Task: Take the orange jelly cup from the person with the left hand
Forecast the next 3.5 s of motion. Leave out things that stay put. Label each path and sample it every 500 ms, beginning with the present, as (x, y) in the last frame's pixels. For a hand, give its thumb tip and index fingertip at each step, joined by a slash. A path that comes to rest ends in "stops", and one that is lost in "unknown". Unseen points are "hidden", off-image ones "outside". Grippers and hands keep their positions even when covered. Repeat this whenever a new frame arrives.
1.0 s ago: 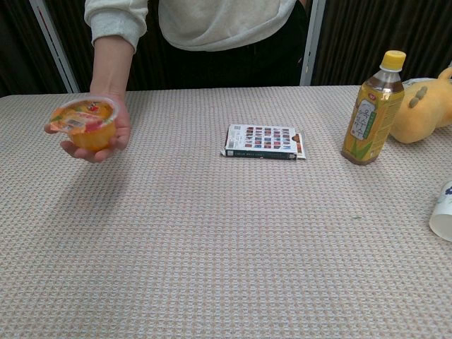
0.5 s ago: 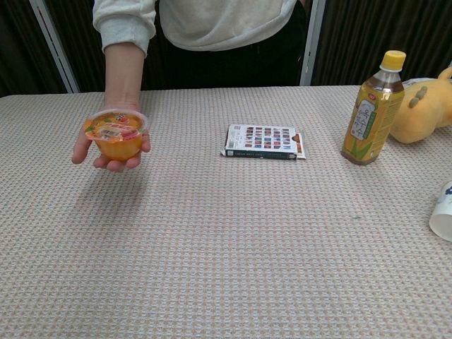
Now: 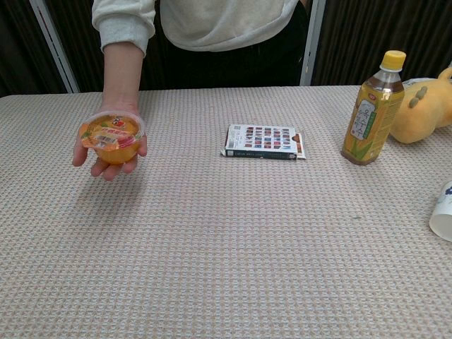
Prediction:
orange jelly cup: (114, 137) (108, 133) (106, 128) (118, 115) (129, 92) (49, 108) (23, 167) (19, 211)
left robot hand: outside (49, 128)/(108, 65) (72, 146)/(127, 92) (107, 142)/(148, 98) (126, 119)/(157, 74) (49, 137)/(88, 93) (16, 195)/(57, 154) (3, 221)/(59, 173)
human hand on the right: (76, 165)/(95, 174) (71, 160)/(90, 172) (68, 154)/(88, 170) (73, 154)/(100, 168) (69, 155)/(100, 168) (70, 154)/(99, 169) stops

